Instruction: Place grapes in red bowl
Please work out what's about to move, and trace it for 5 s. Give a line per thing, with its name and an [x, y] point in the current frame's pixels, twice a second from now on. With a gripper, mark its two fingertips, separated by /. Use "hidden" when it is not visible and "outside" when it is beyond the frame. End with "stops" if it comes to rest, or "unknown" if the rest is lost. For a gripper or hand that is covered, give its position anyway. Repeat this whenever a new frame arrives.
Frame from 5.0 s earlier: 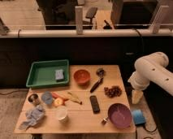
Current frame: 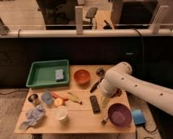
robot's right gripper: [101, 106]/[97, 86] [98, 109]/[94, 89] [97, 104]/[95, 92] [96, 97]/[96, 95] [94, 93]/[93, 91] [91, 87]/[91, 85] [89, 81]/[89, 80] [89, 76]/[88, 75] [87, 73]/[86, 72] [85, 72]/[85, 70] [89, 77]/[88, 68]

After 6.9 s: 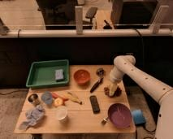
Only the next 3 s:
bunch of dark red grapes: [113, 92] [113, 92] [114, 92] [114, 91] [114, 88] [114, 83] [113, 78]
robot's right gripper: [109, 93]/[106, 79] [111, 98]/[108, 84] [111, 98]/[109, 89] [110, 94]/[110, 93] [111, 91]/[111, 90] [111, 86]/[111, 85] [110, 80]/[109, 79]

